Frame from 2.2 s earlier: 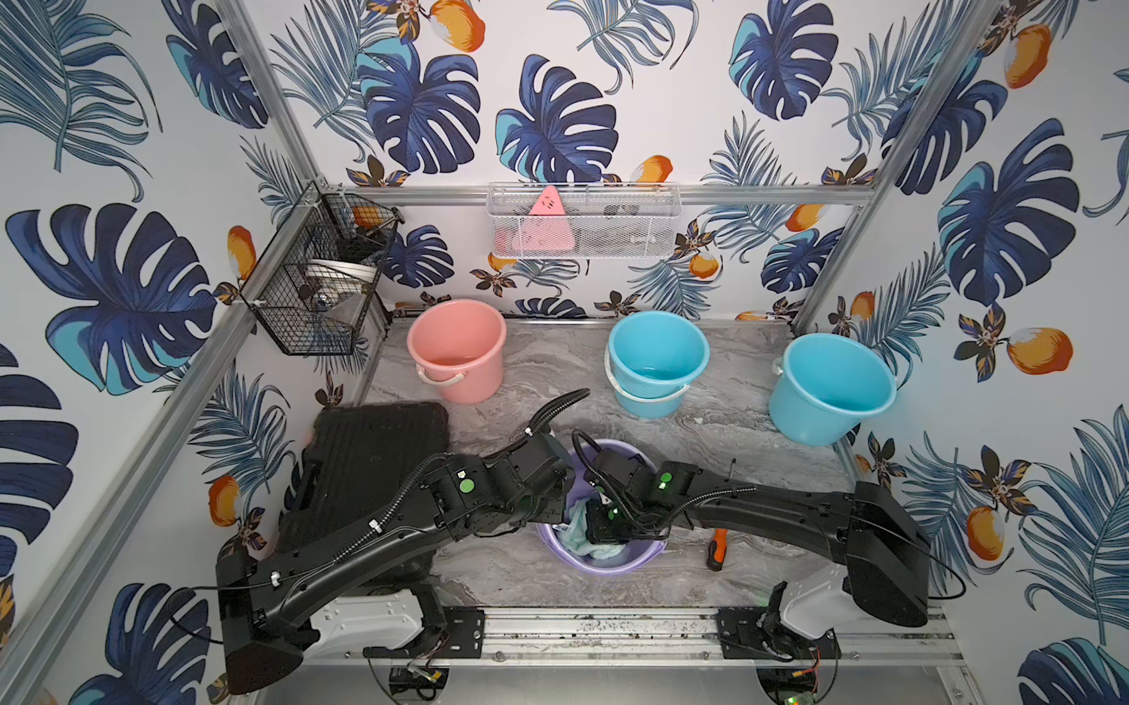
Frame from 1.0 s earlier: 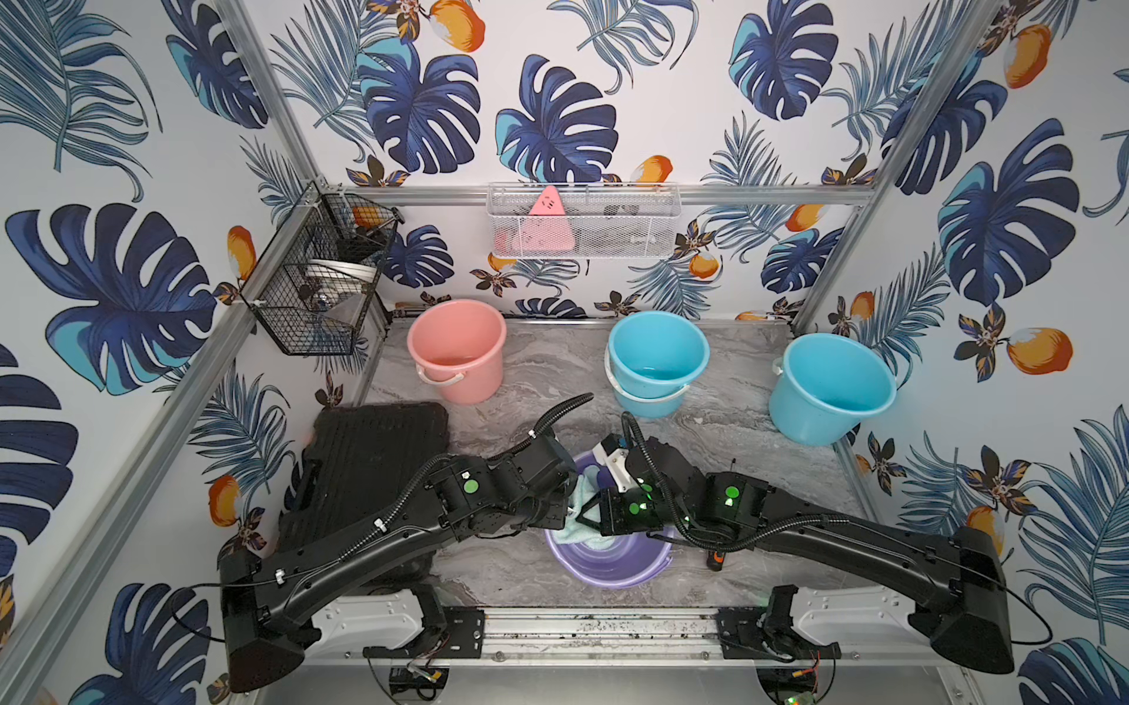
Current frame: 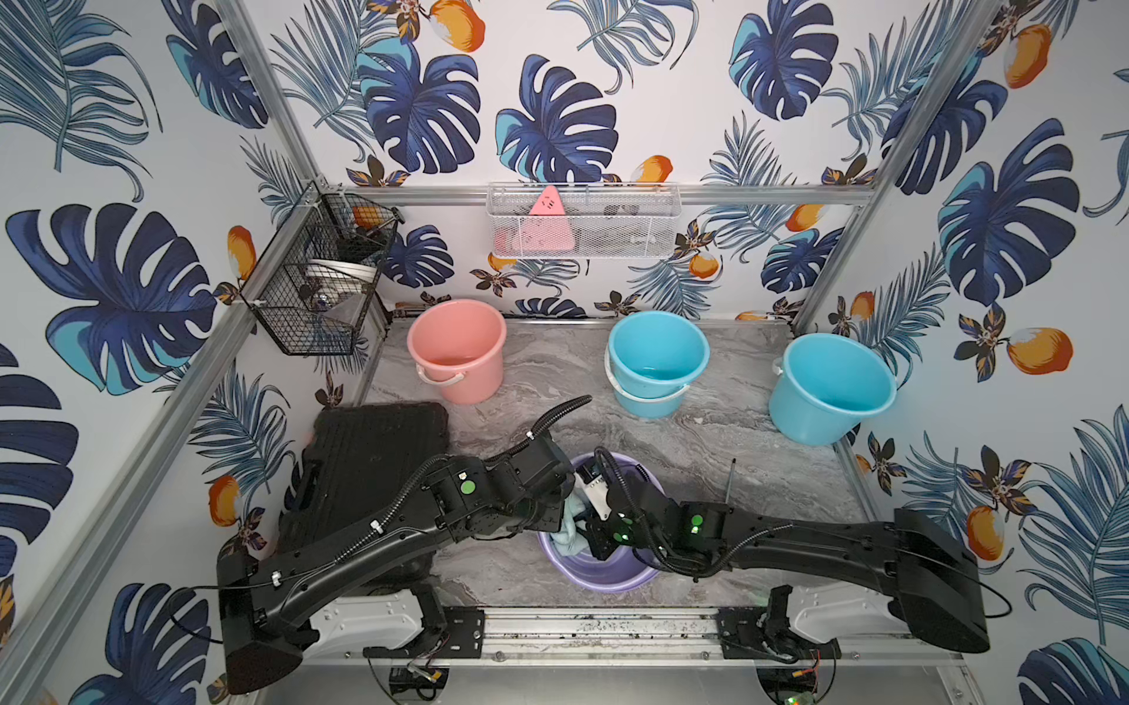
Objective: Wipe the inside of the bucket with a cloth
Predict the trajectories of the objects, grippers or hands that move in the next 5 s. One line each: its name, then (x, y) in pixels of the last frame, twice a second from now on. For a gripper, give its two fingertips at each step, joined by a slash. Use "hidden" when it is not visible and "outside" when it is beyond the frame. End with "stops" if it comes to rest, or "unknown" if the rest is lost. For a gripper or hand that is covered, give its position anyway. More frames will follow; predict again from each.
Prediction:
mint green cloth: (575, 523) (580, 515) (584, 506) (588, 491) (593, 476) (619, 493) (623, 537) (596, 548) (586, 518) (612, 509) (635, 497)
robot's right gripper: (570, 523)/(572, 520) (583, 483)/(586, 479) (588, 495)/(590, 491) (589, 507)/(591, 503) (587, 464)/(590, 459) (636, 473)/(638, 468) (648, 541)/(649, 536) (588, 551)/(589, 547) (579, 486)/(582, 482) (624, 461)/(628, 457) (646, 509)/(648, 504)

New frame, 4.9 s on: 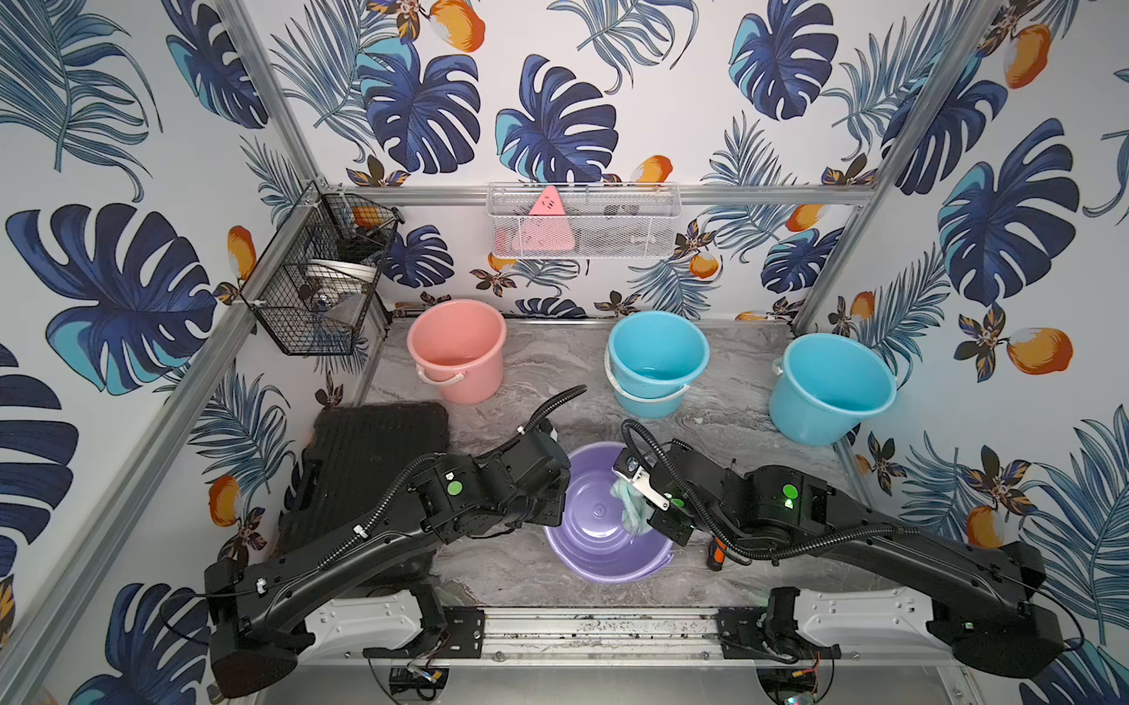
purple bucket: (609, 513) (601, 497) (593, 481) (586, 465) (576, 398) (567, 350) (559, 345) stops
mint green cloth: (633, 502) (641, 477) (649, 452) (656, 427) (701, 412) (707, 412) (703, 412) (702, 412) (707, 411) stops
robot's left gripper: (552, 495)/(558, 496) (547, 499)/(552, 500) (547, 497)/(553, 498) (530, 469)/(535, 468) (526, 410)/(530, 407) (530, 358)/(534, 355) (525, 360)/(528, 357) (515, 360)/(524, 349) (513, 359)/(528, 340) (576, 359)/(594, 341) (613, 381)/(631, 363)
robot's right gripper: (647, 495)/(650, 491) (611, 548)/(613, 543) (566, 509)/(568, 505) (662, 421)/(666, 418) (709, 408)/(714, 406) (714, 409)/(719, 406) (711, 409)/(716, 407) (709, 410)/(714, 407) (716, 407)/(721, 404) (721, 402)/(727, 400) (725, 403)/(730, 401)

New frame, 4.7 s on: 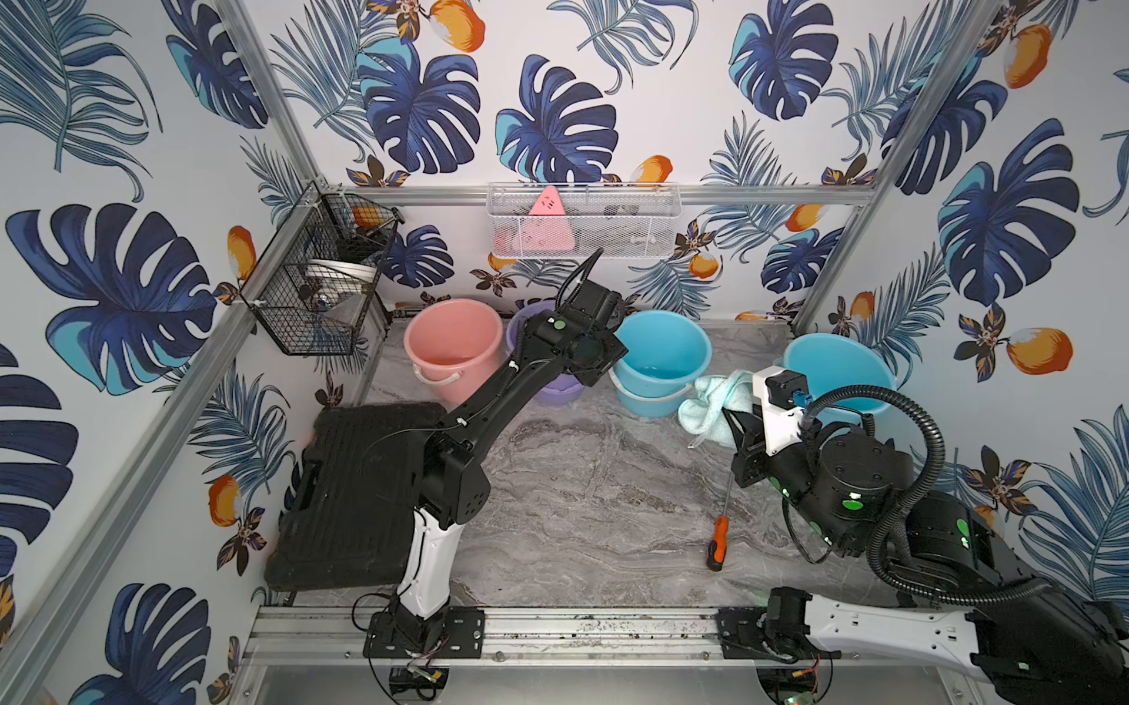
turquoise bucket: (658, 365) (659, 365) (661, 367) (665, 374) (640, 418) (610, 462) (588, 492) (592, 500) (591, 496) (589, 496) (589, 507)
mint green cloth: (714, 407) (714, 408) (712, 409) (706, 411) (693, 416) (663, 436) (609, 479) (574, 515) (573, 508) (580, 502) (592, 532)
robot's left gripper: (599, 370)/(618, 352) (620, 379)/(639, 361) (626, 386)/(638, 374) (624, 391)/(627, 388) (605, 415)/(610, 413) (556, 464)/(561, 464) (535, 490)/(540, 490) (539, 494)/(544, 494) stops
robot's right gripper: (722, 403)/(728, 401) (724, 403)/(730, 401) (722, 406)/(728, 403) (714, 407)/(719, 404) (710, 407)/(715, 405) (673, 430)/(678, 428) (615, 481)/(619, 479) (577, 516)/(580, 514) (560, 509)/(563, 507) (579, 489)/(582, 486) (607, 515)/(609, 511)

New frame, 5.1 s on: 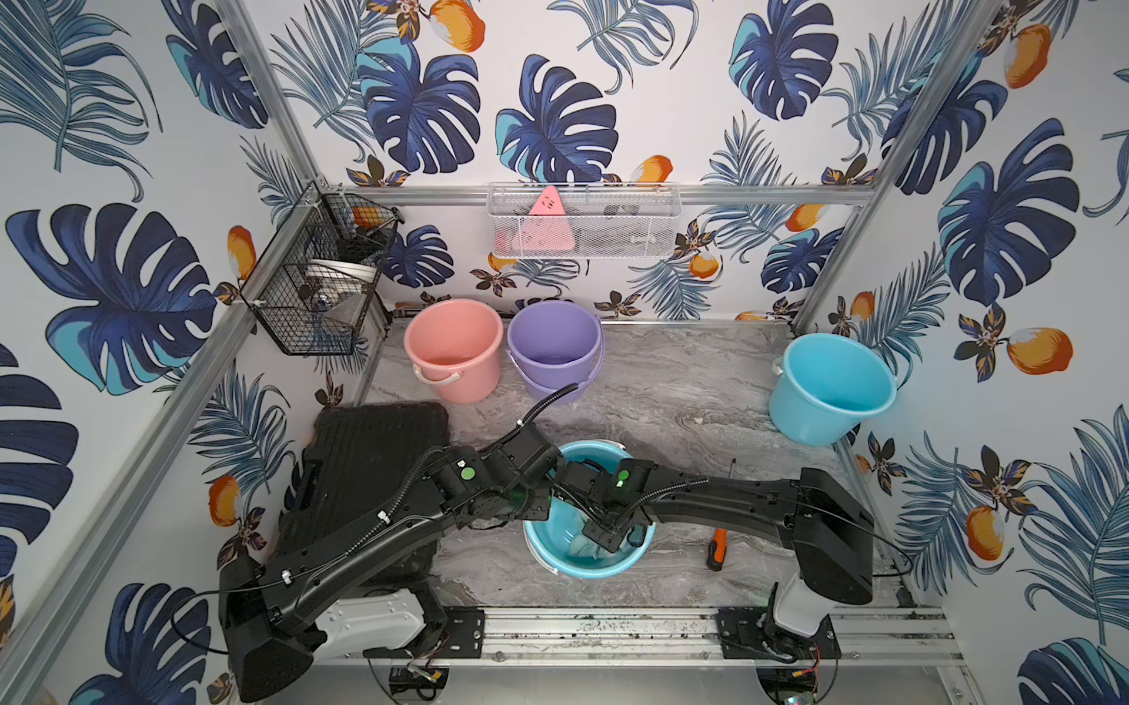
mint green cloth: (595, 539) (575, 532) (573, 511) (582, 492) (589, 498) (579, 509) (574, 515) (589, 501) (600, 521) (593, 534) (581, 509)
robot's right gripper: (606, 526)/(608, 522) (578, 550)/(580, 547) (563, 513)/(566, 511) (580, 477)/(583, 474) (616, 507)/(618, 503) (597, 544)/(599, 540) (571, 514)/(573, 512) (588, 486)/(591, 483) (616, 510)/(617, 506) (596, 544)/(598, 541) (581, 509)/(583, 506)

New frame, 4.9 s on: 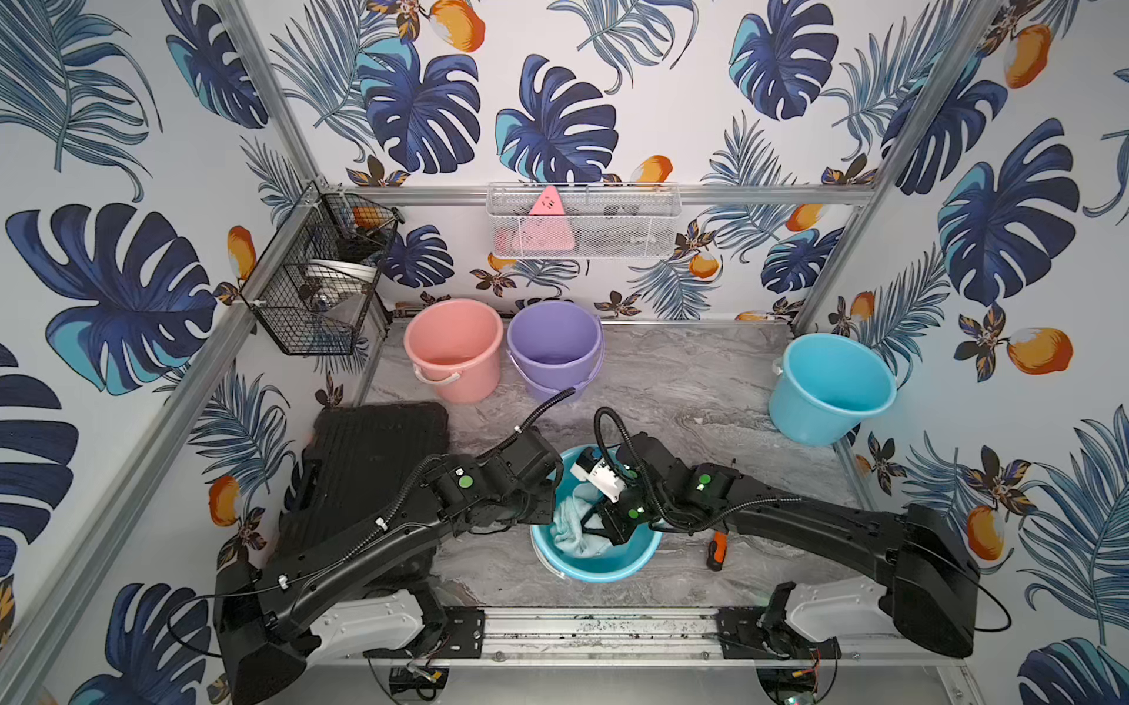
mint green cloth: (580, 523) (582, 469) (575, 487) (575, 483) (575, 479) (576, 466) (580, 483) (579, 511) (572, 520) (581, 489) (602, 492)
robot's right gripper: (579, 528)/(581, 526) (586, 468)/(589, 465) (574, 493)/(577, 489) (569, 508)/(572, 505) (568, 492)/(571, 489) (582, 457)/(585, 454) (588, 478)/(591, 474) (586, 510)/(588, 506) (575, 516)/(578, 513) (587, 484)/(590, 481) (616, 475)/(617, 470)

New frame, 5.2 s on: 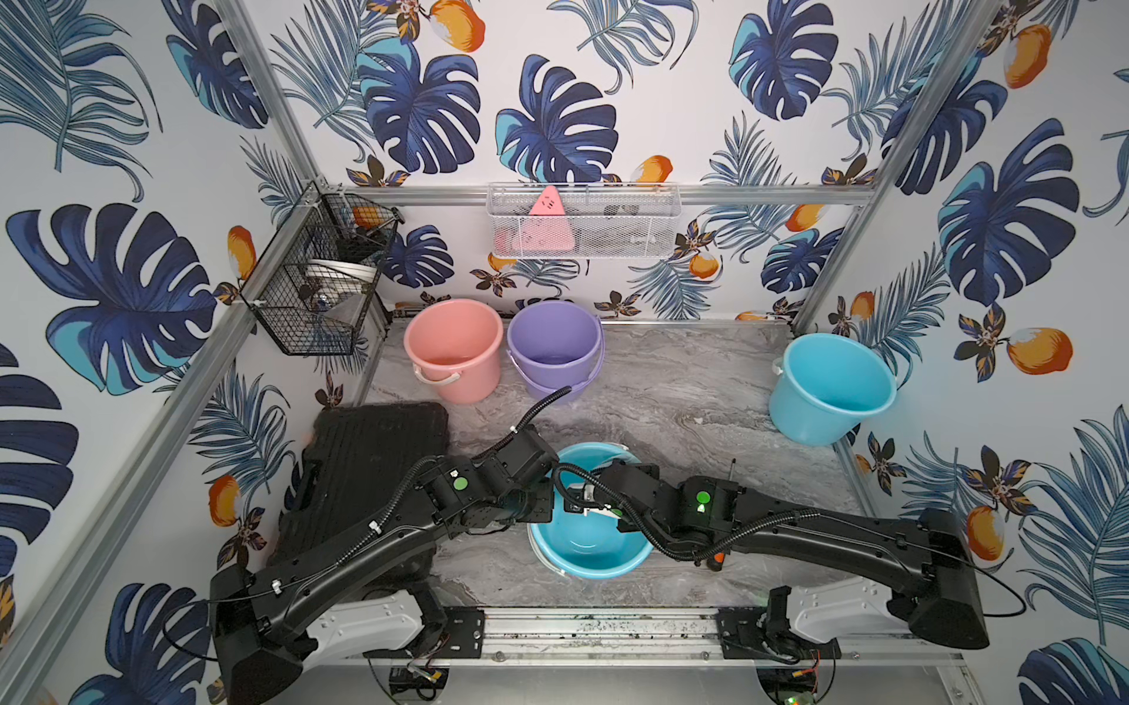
mint green cloth: (612, 495) (602, 513) (600, 523) (614, 522) (619, 516) (609, 531) (601, 542) (598, 543) (597, 535) (596, 534) (584, 539)
robot's right gripper: (618, 481)/(618, 476) (606, 512)/(605, 508) (599, 522)/(598, 518) (615, 508)/(615, 503) (628, 511)/(631, 506) (614, 531)/(617, 528) (603, 551)/(606, 548) (596, 552)/(599, 550) (598, 531)/(602, 529) (598, 542)/(601, 540) (580, 551)/(583, 549)

